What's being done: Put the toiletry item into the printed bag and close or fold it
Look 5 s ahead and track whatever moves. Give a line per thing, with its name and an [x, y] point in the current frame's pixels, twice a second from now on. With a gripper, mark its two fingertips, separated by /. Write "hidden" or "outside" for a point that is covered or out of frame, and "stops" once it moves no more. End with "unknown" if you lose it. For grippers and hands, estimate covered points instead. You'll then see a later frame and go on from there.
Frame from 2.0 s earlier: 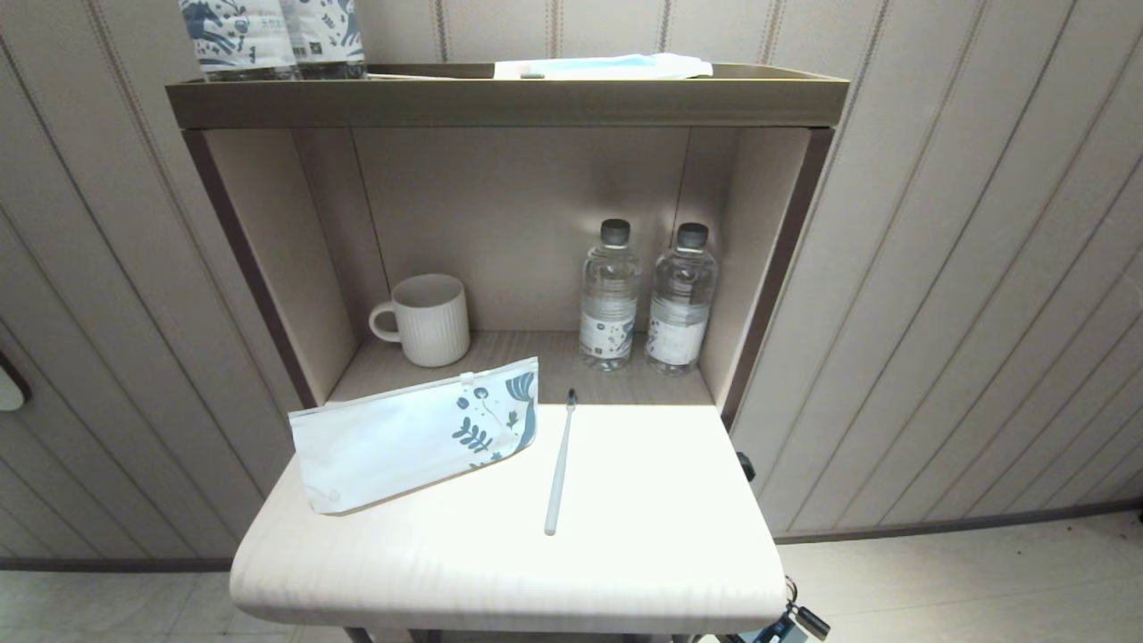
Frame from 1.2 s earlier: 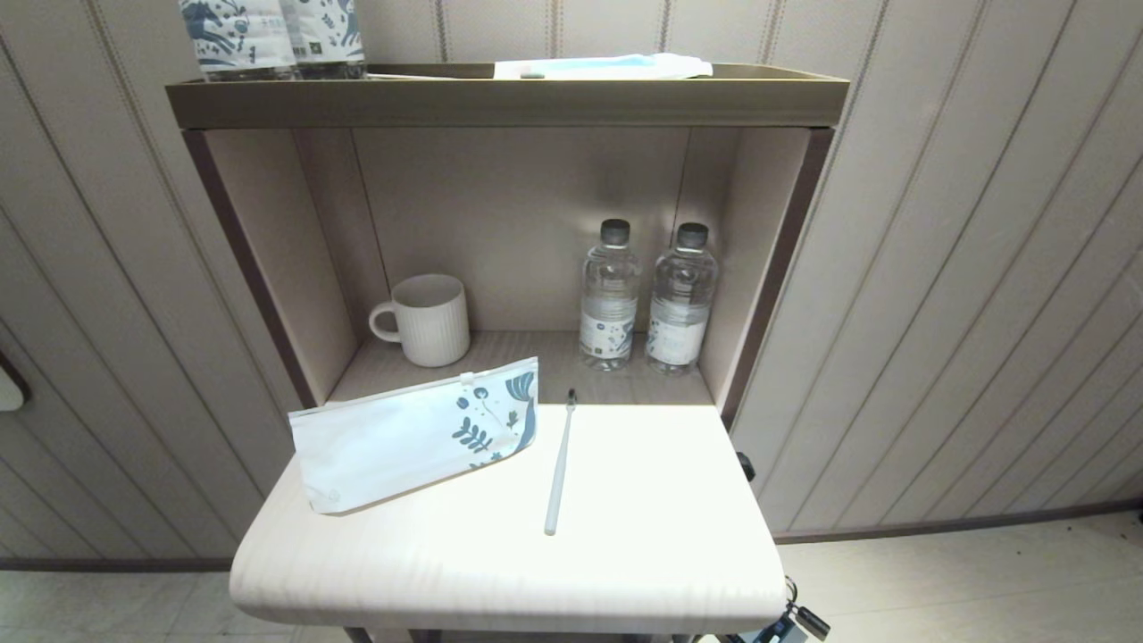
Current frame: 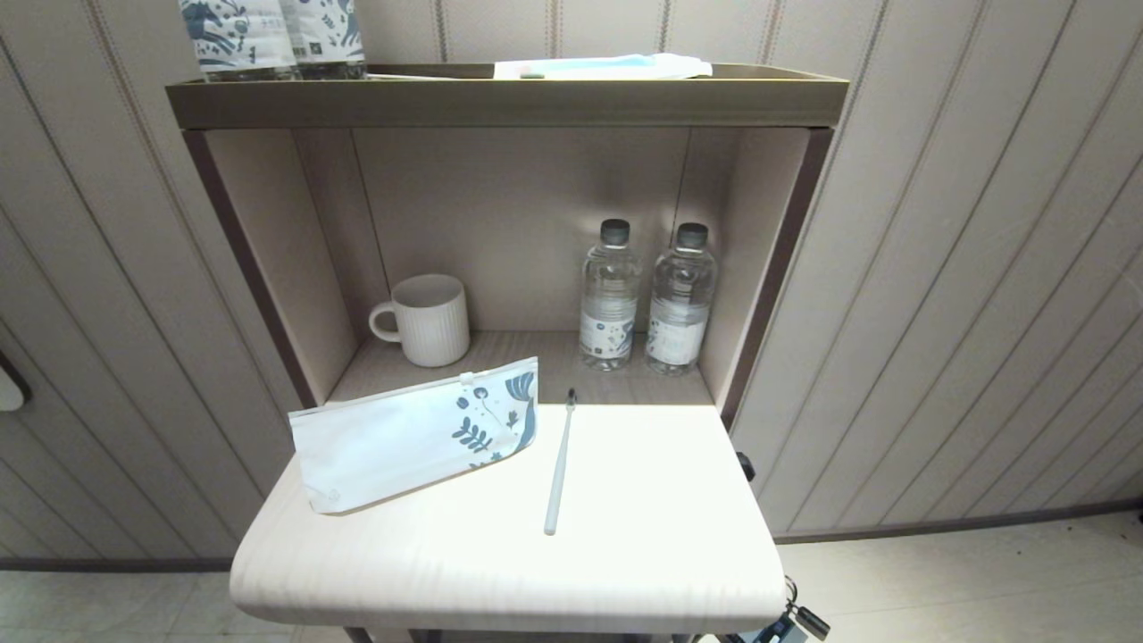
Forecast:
robot's left gripper: outside outside outside outside outside outside outside outside outside outside [111, 445]/[114, 446]
robot's right gripper: outside [953, 224]/[955, 225] [677, 325]/[679, 325] [608, 349]/[630, 345] [596, 373]/[627, 353] [582, 401]/[598, 370] [580, 417]/[597, 381] [597, 444]/[610, 392] [616, 474]/[629, 409] [625, 466]/[647, 400] [630, 450]/[671, 386]

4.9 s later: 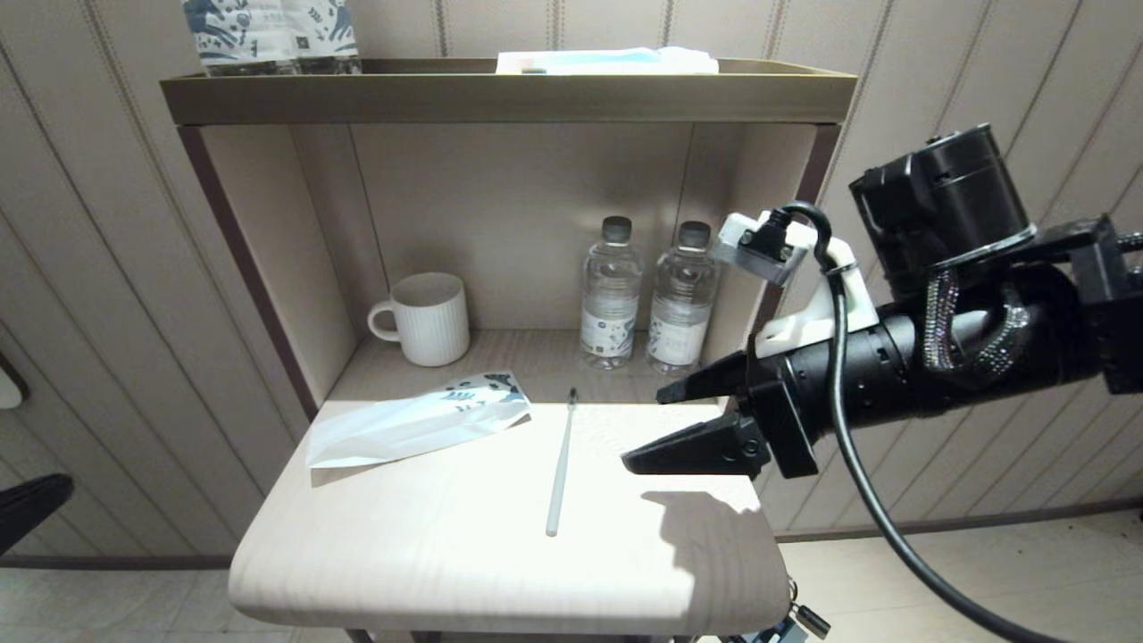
white leaf-printed zip bag: [420, 422] [420, 422] [420, 422] [420, 422] [420, 422] [419, 421] [418, 421] [416, 420] [412, 414] [406, 407] [400, 400]
robot's left gripper: [62, 474]/[65, 474] [171, 448]/[174, 448] [185, 468]/[210, 479] [199, 459]/[261, 518] [237, 423]/[306, 494] [262, 423]/[325, 500] [286, 391]/[347, 463] [301, 411]/[339, 457] [324, 432]/[326, 434] [338, 385]/[339, 387] [304, 335]/[306, 337]
robot's right gripper: [626, 456]/[661, 390] [644, 437]/[670, 398] [659, 424]/[661, 422] [653, 437]/[655, 435] [648, 443]/[650, 441] [639, 450]/[640, 448] [628, 449]/[629, 447] [625, 448]/[626, 447] [627, 449]/[628, 448] [635, 448]/[636, 446] [662, 424]/[663, 422]

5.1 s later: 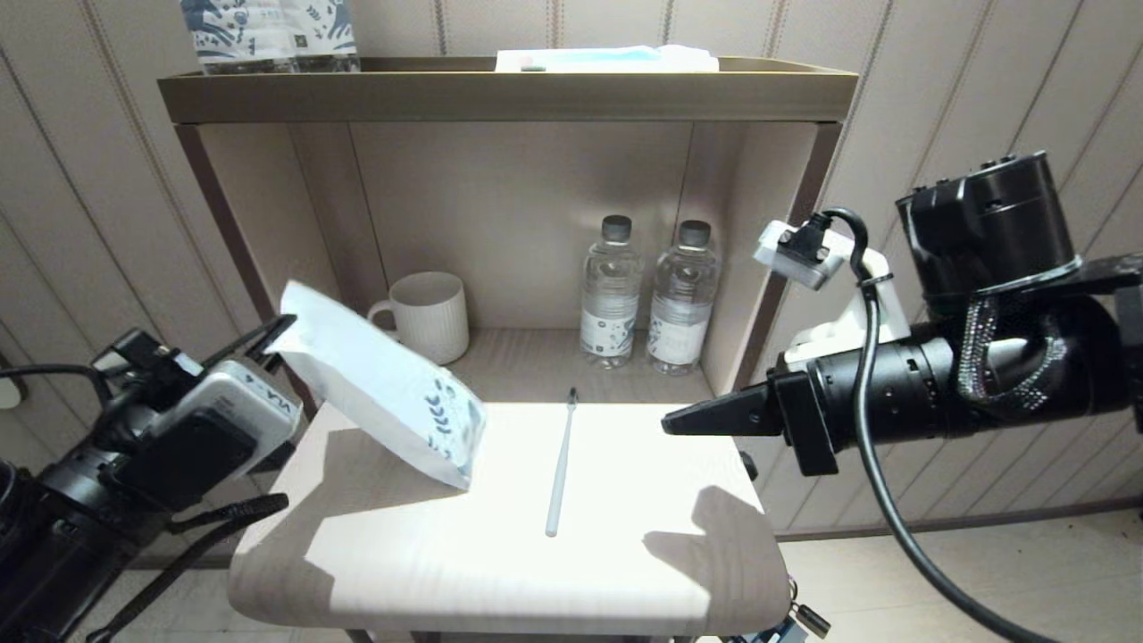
white leaf-printed zip bag: [380, 382] [346, 254] [349, 143] [327, 104] [337, 60] [431, 31] [494, 15] [541, 17] [619, 11] [711, 17] [704, 32]
robot's left gripper: [293, 317]/[296, 319] [216, 166]/[219, 169] [220, 22]/[224, 24] outside outside outside stops
robot's right gripper: [666, 420]/[668, 418] [671, 424]/[672, 422] [667, 366]/[668, 366] [712, 277]/[712, 279] [735, 125]/[733, 130] [677, 59]/[675, 65] [706, 14]/[703, 22] outside outside/[721, 82] outside/[649, 109] outside/[603, 149]

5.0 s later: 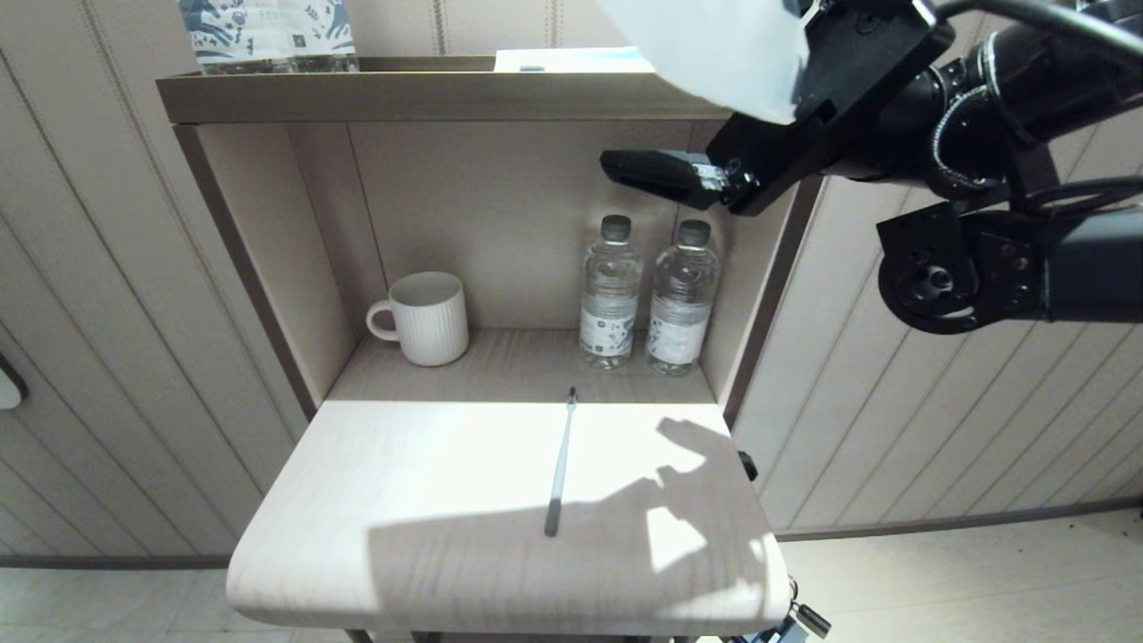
white leaf-printed zip bag: [704, 32] [633, 52] [663, 51] [700, 48] [738, 45] [749, 41] [766, 35] [778, 33] [790, 32] [674, 69] hidden
robot's right gripper: outside/[603, 149] [695, 4]/[584, 200] outside/[586, 123] outside/[608, 82] outside/[608, 81] outside/[626, 55] outside outside outside [729, 41]/[722, 51] outside

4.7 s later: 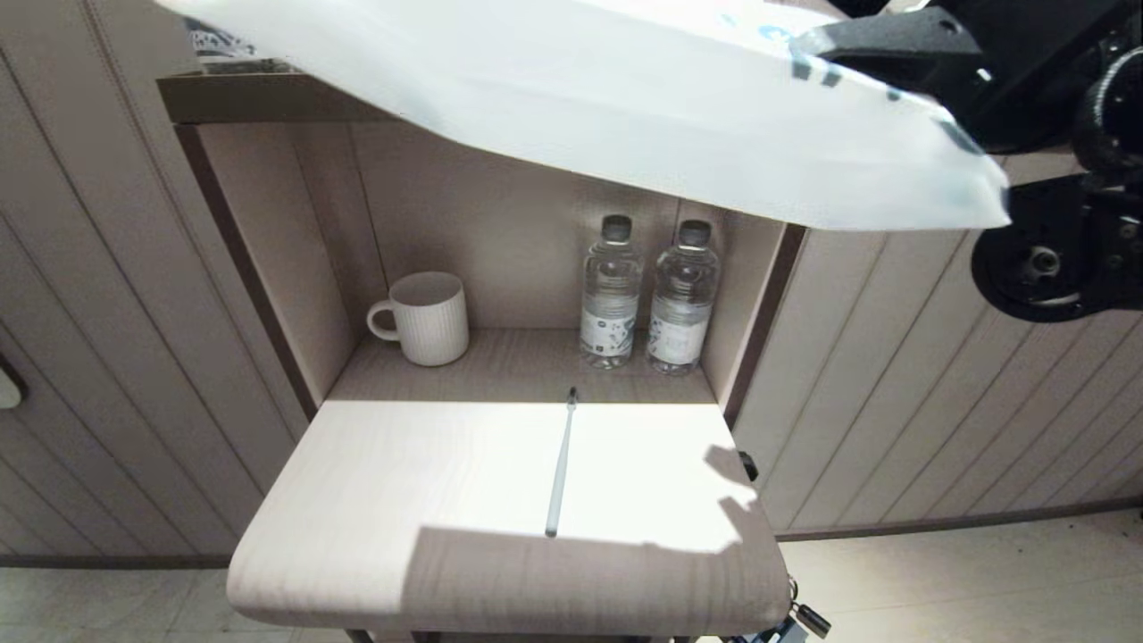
robot's right gripper: [797, 38]/[789, 48] outside outside stops

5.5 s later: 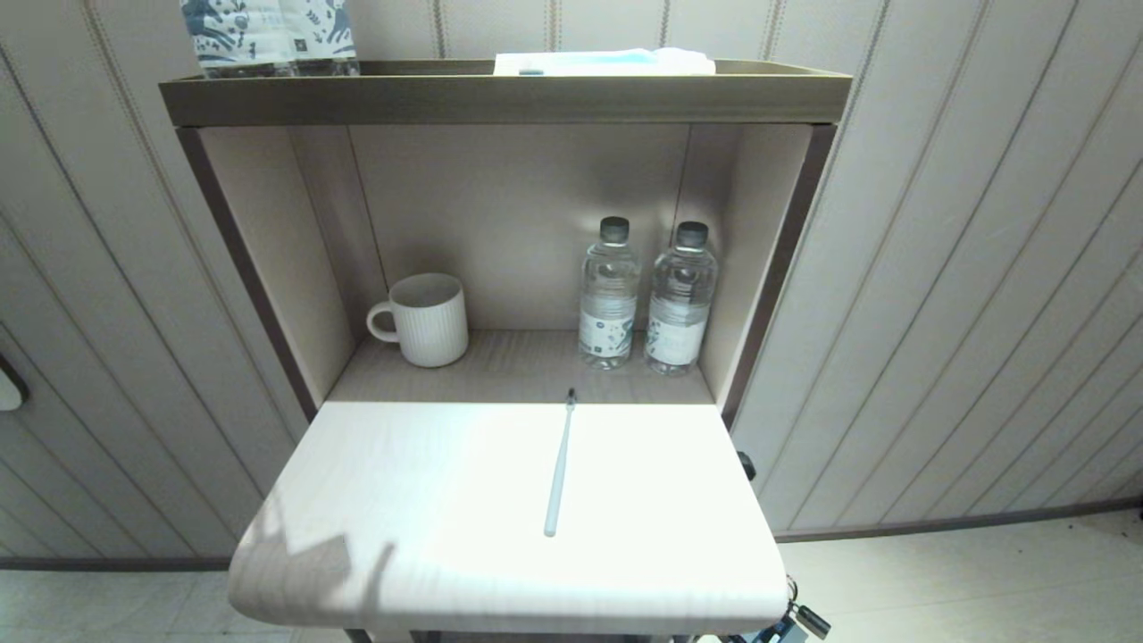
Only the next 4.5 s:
robot's right gripper: outside outside outside outside outside outside outside outside outside [1116, 221]/[1120, 222]

